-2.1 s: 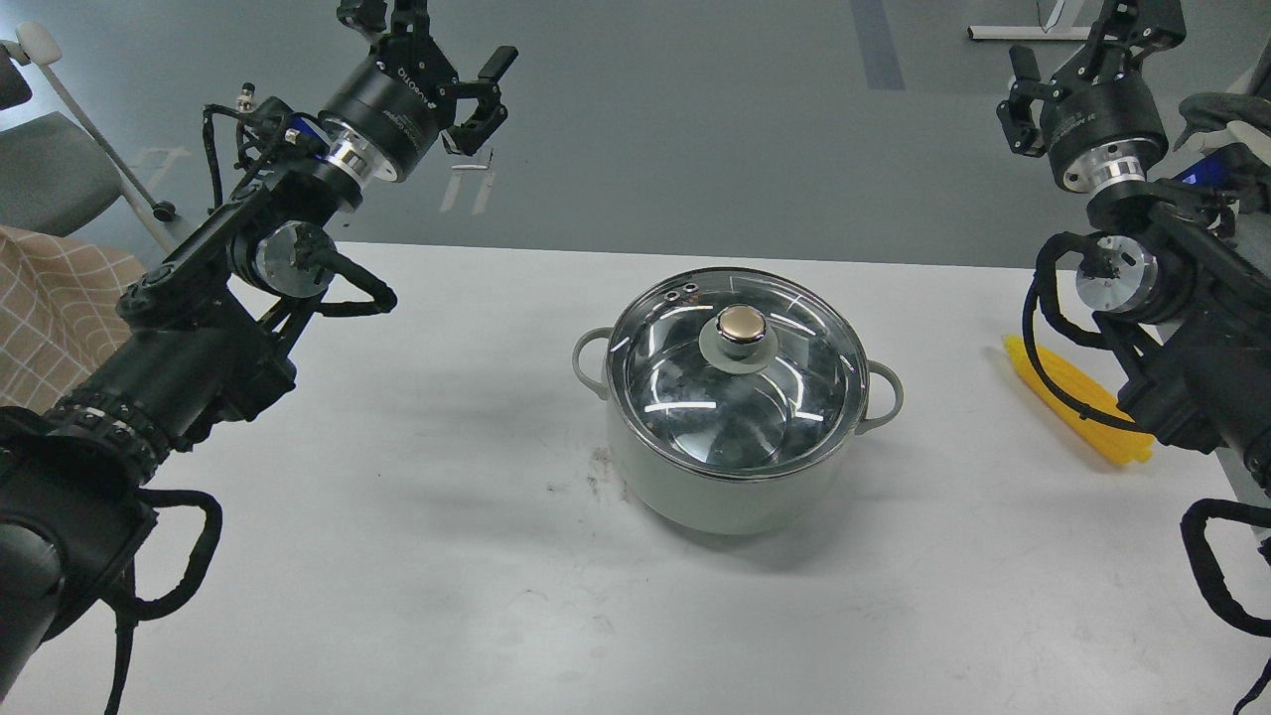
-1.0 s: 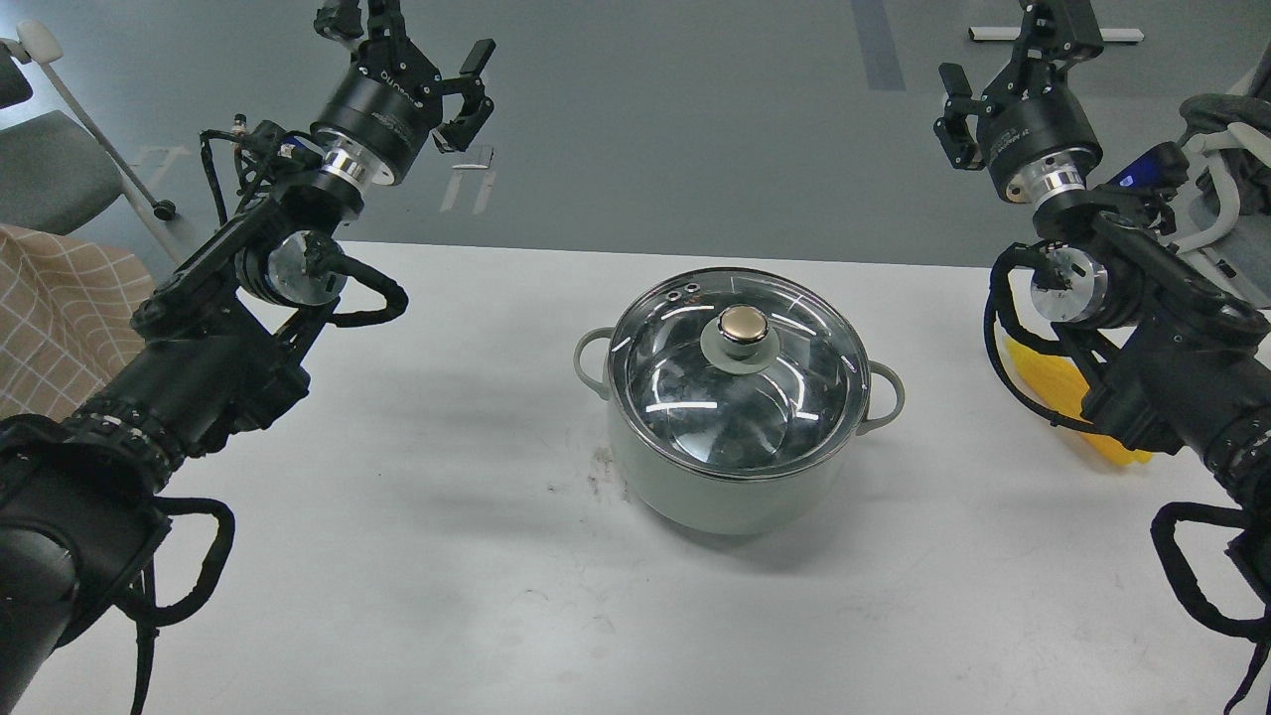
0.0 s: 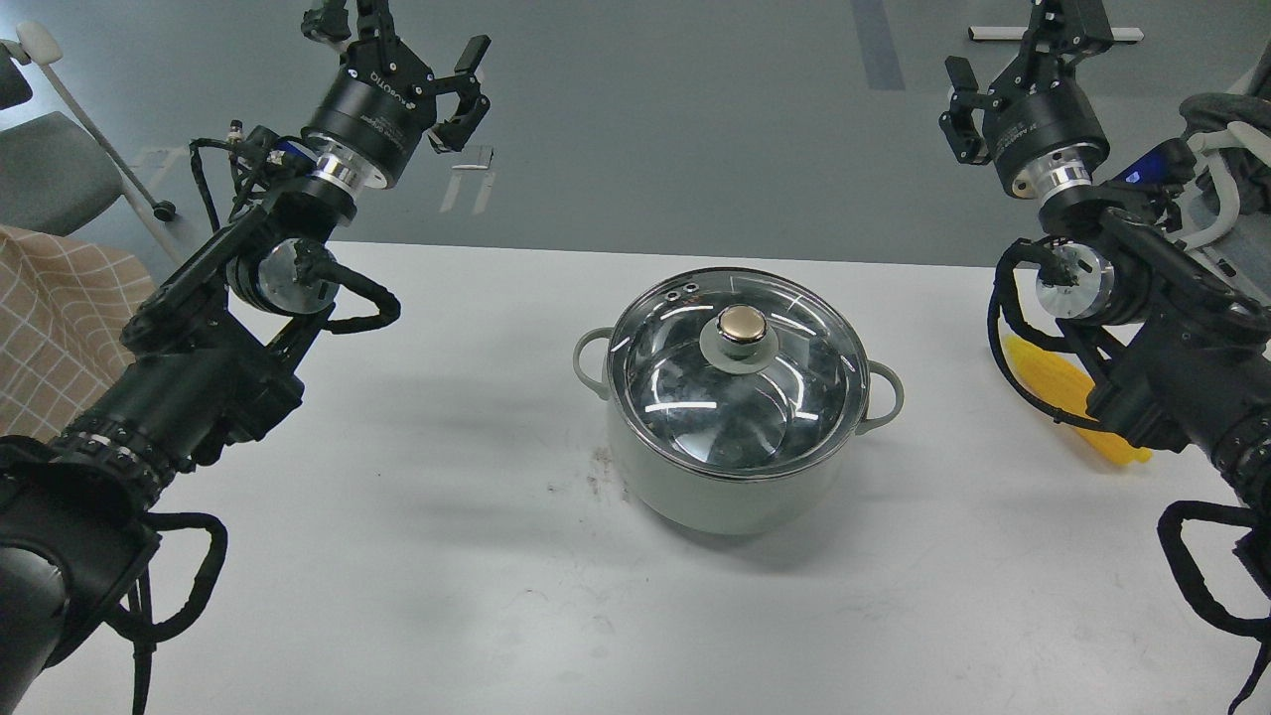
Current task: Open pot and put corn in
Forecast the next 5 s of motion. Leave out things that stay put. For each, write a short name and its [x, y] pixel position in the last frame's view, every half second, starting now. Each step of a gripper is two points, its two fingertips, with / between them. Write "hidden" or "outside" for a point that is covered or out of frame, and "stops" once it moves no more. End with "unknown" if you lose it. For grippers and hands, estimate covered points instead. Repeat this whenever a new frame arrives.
glass pot lid: [739, 369] [739, 369] [739, 369] [739, 369] [739, 369] [739, 369] [744, 366] [727, 330] [522, 222] [370, 326] [317, 394]
robot's left gripper: outside/[478, 37] outside outside [740, 162]/[680, 108] [815, 317]/[765, 244] [789, 352]/[741, 289] [775, 343]/[754, 317] [782, 285]/[776, 276] [551, 180]/[543, 168] [384, 280]/[372, 271] [312, 357]/[298, 349]
robot's right gripper: outside/[952, 60] outside/[959, 64] [1035, 15]/[971, 95] [1039, 45]/[976, 123] [1083, 64]/[1018, 141] [1089, 76]/[1024, 152] [1095, 78]/[1029, 154] [1100, 79]/[1033, 155] [1110, 77]/[1043, 153] [1105, 95]/[1039, 170] [1104, 97]/[1039, 172]

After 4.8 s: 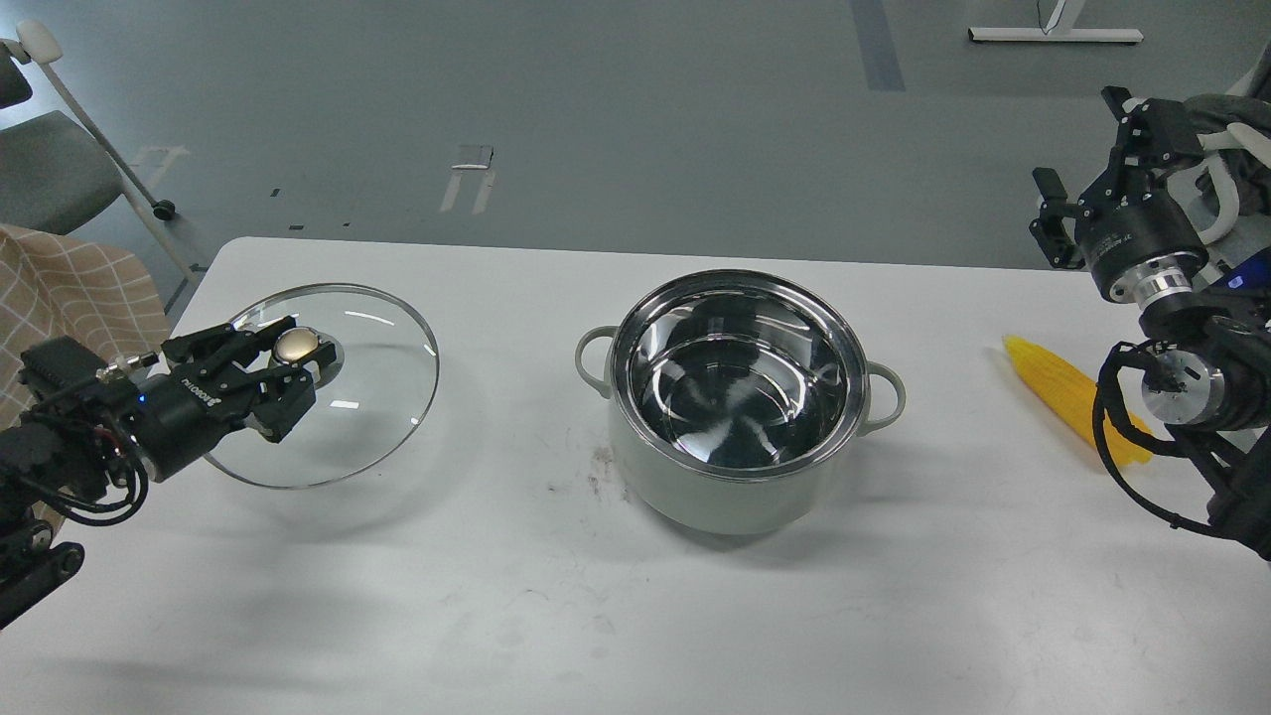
glass pot lid: [318, 385] [316, 413] [320, 431] stops
yellow corn cob: [1080, 401] [1080, 401] [1080, 401] [1080, 401] [1080, 401] [1080, 401] [1080, 401] [1080, 401] [1075, 399] [1040, 274] [899, 163]
robot's left gripper: [327, 332]/[313, 323] [319, 375]/[301, 366] [331, 396]/[301, 381] [339, 407]/[291, 384] [341, 391]/[278, 362] [269, 21]/[236, 54] outside outside outside outside outside
robot's right gripper: [1105, 96]/[1039, 171] [1101, 102]/[1036, 176] [1101, 105]/[1037, 179] [1101, 106]/[1036, 180] [1109, 104]/[1043, 178] [1192, 34]/[1139, 119] [1170, 229]/[1243, 239] [1121, 385]/[1200, 364] [1057, 416]/[1097, 401] [1049, 368]/[1055, 365] [898, 176]/[904, 171]

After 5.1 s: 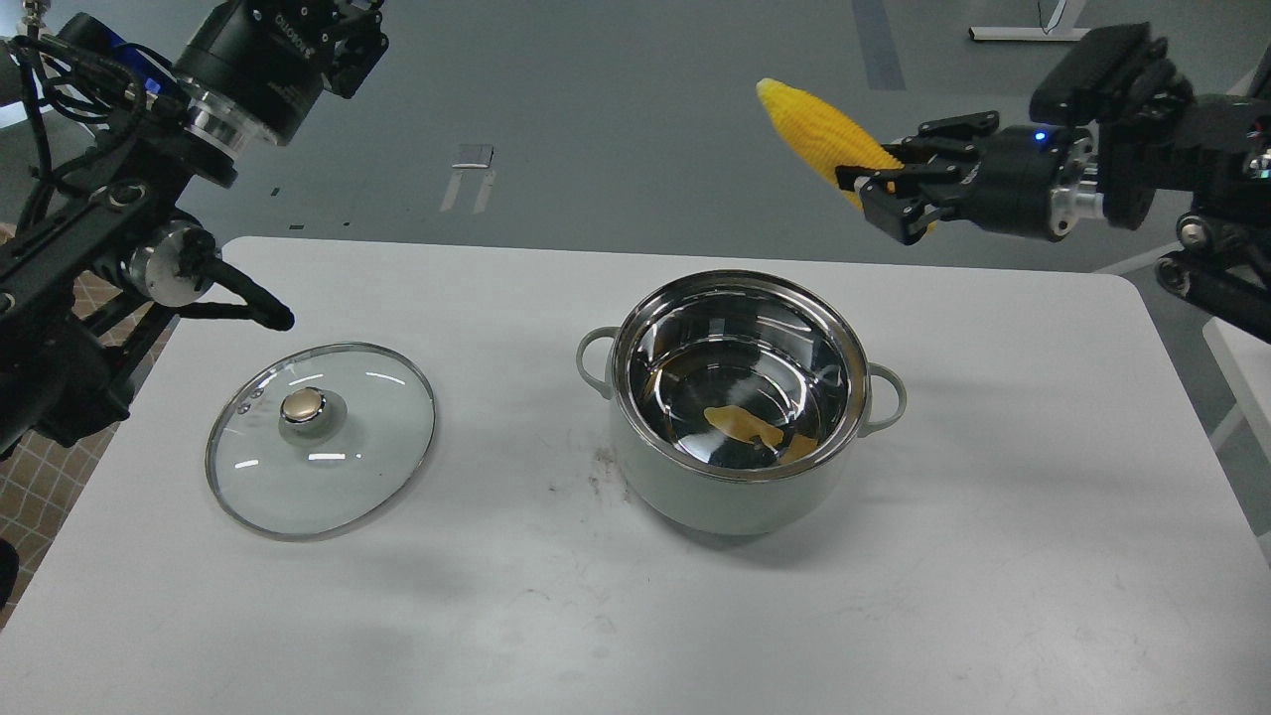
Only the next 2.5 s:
yellow corn cob: [838, 149] [725, 313] [743, 367] [740, 383] [736, 399] [735, 407]
robot's left gripper: outside outside outside outside outside outside/[408, 29]
robot's right gripper: [830, 200]/[835, 193] [752, 348]/[757, 337] [765, 394]/[773, 377] [755, 420]/[779, 363] [736, 343]/[775, 278] outside

